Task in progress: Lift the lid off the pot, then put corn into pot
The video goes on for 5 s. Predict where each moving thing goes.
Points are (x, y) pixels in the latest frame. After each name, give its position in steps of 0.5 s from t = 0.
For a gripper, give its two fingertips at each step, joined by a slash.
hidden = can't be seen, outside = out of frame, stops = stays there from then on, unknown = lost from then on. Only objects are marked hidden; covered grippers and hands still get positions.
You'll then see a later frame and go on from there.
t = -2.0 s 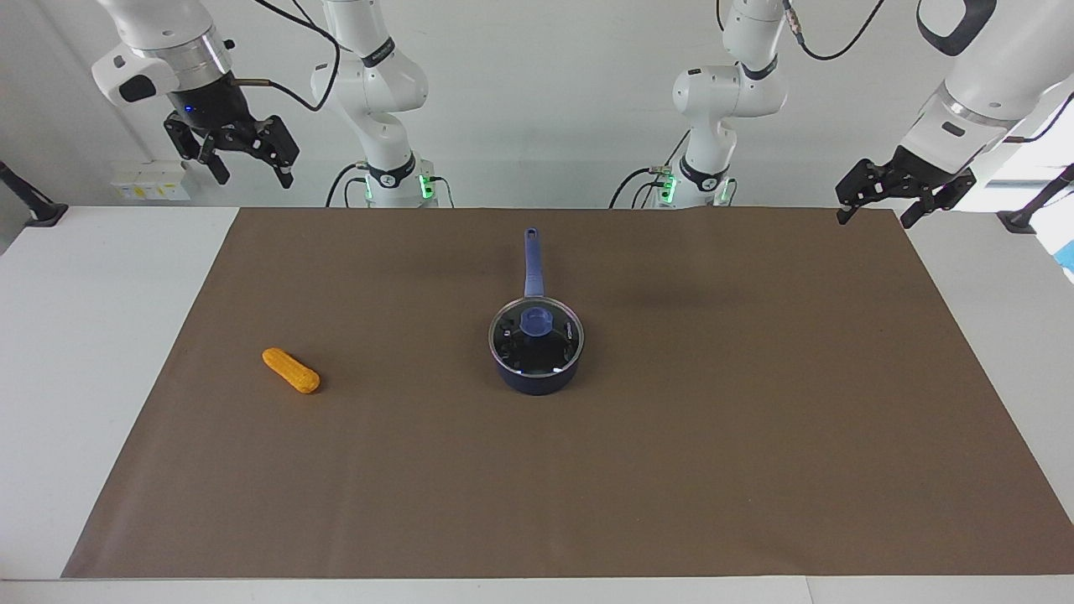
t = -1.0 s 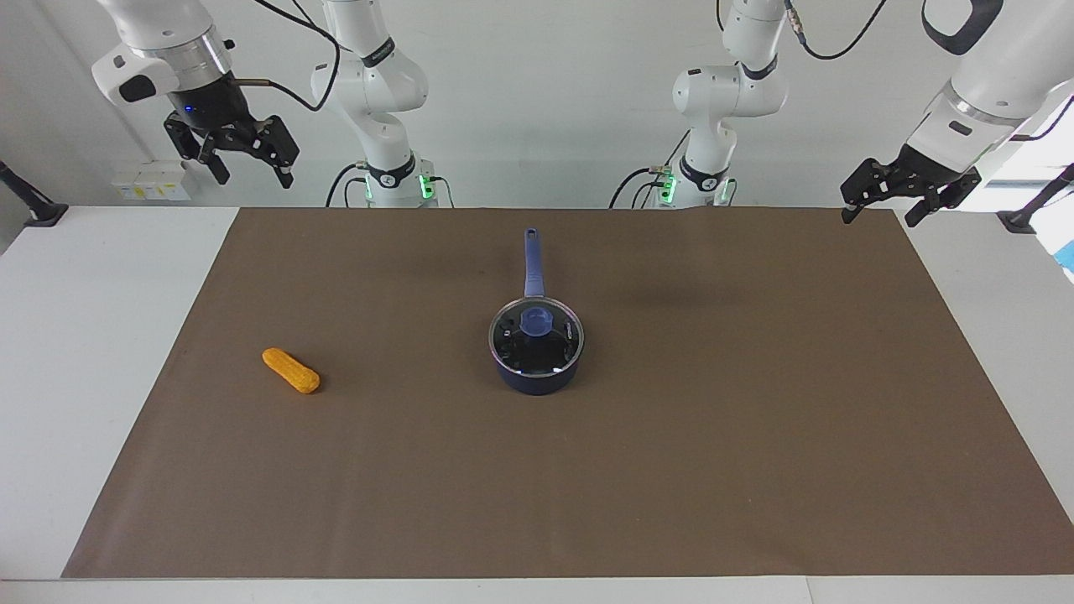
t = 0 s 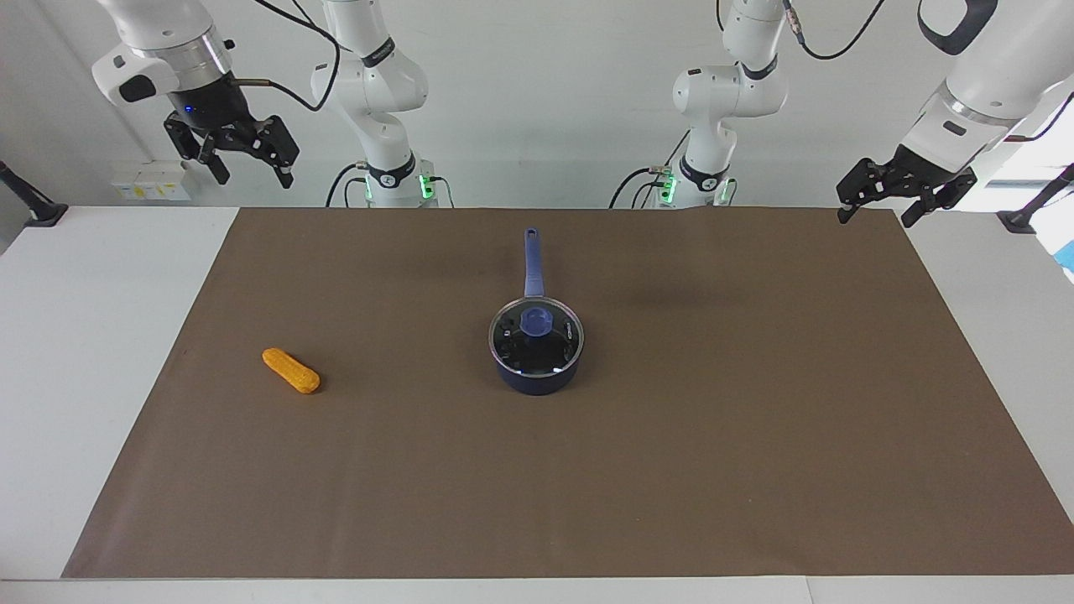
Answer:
robot's left gripper: (846, 219)/(906, 222) (805, 217)/(865, 222) (728, 241)/(785, 241) (661, 264)/(714, 260) (598, 284)/(650, 279) (537, 306)/(585, 302) (501, 321)/(548, 316) (508, 324)/(555, 317) (515, 327)/(554, 321) (519, 328)/(550, 323) (527, 320)/(559, 315)
robot's right gripper: (226, 180)/(286, 184) (226, 180)/(286, 184) (227, 182)/(287, 186) (223, 182)/(282, 186) (235, 238)/(292, 242) (225, 302)/(282, 297) (238, 346)/(293, 330) (259, 362)/(305, 338) (257, 382)/(300, 355) (270, 384)/(312, 357) (283, 382)/(300, 371)

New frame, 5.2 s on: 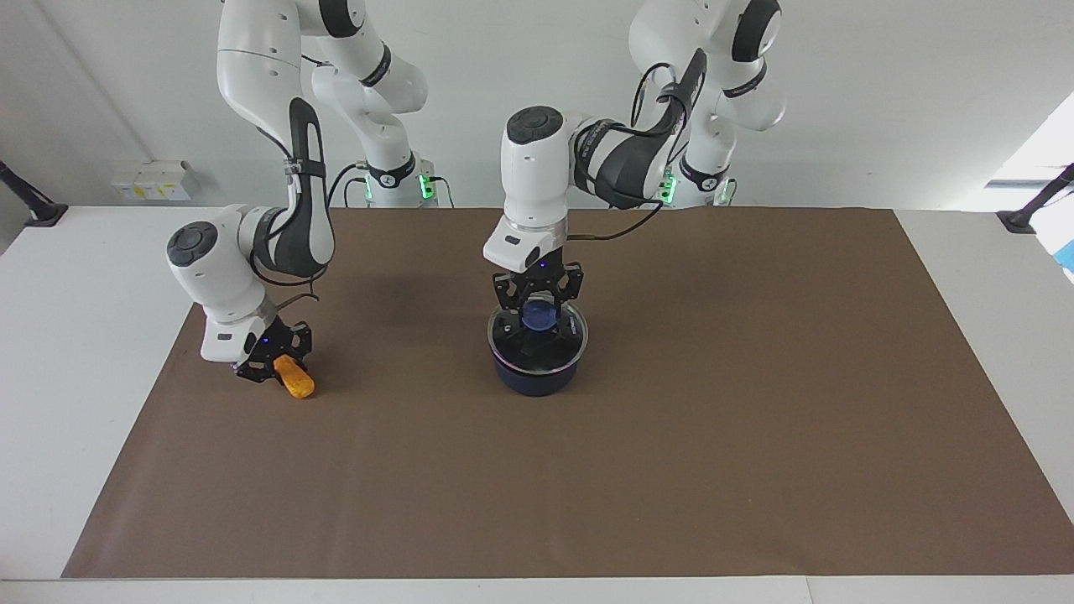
orange corn cob: (290, 372) (270, 382) (286, 369) (331, 361) (458, 340) (509, 346) (537, 353) stops
glass lid with blue knob: (537, 336) (624, 363) (704, 374) (745, 371) (801, 363) (797, 352) stops
robot's left gripper: (546, 325)/(578, 318) (620, 356)/(651, 345) (702, 369)/(731, 356) (764, 369)/(792, 358) (791, 359)/(818, 350) (786, 342)/(812, 335) (793, 338)/(833, 327) (791, 343)/(835, 334) (776, 350)/(823, 344) (789, 333)/(838, 326) (793, 299)/(844, 294)
robot's right gripper: (282, 382)/(299, 372) (261, 389)/(282, 380) (288, 371)/(311, 364) (376, 356)/(398, 352) (452, 337)/(474, 336) (507, 346)/(527, 346) (531, 351)/(550, 350) (528, 351)/(547, 350) (532, 347)/(551, 347) (530, 347)/(548, 346) (517, 346)/(560, 344)

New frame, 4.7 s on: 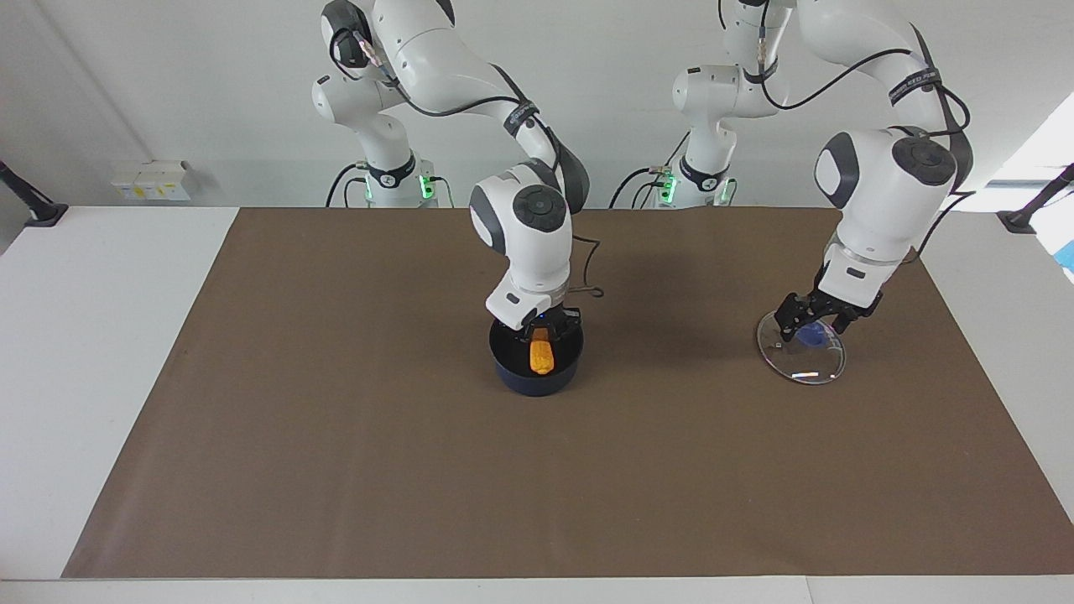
robot's left gripper: (791, 322)/(840, 315) (799, 283)/(852, 280) (807, 272)/(861, 270) (811, 262)/(865, 261) (820, 243)/(877, 242) stops
robot's right gripper: (527, 347)/(550, 346) (513, 345)/(561, 343) (465, 334)/(519, 334) (379, 300)/(439, 303) (318, 237)/(381, 239) (254, 209)/(316, 214) (218, 183)/(283, 185) (227, 178)/(292, 180) stops

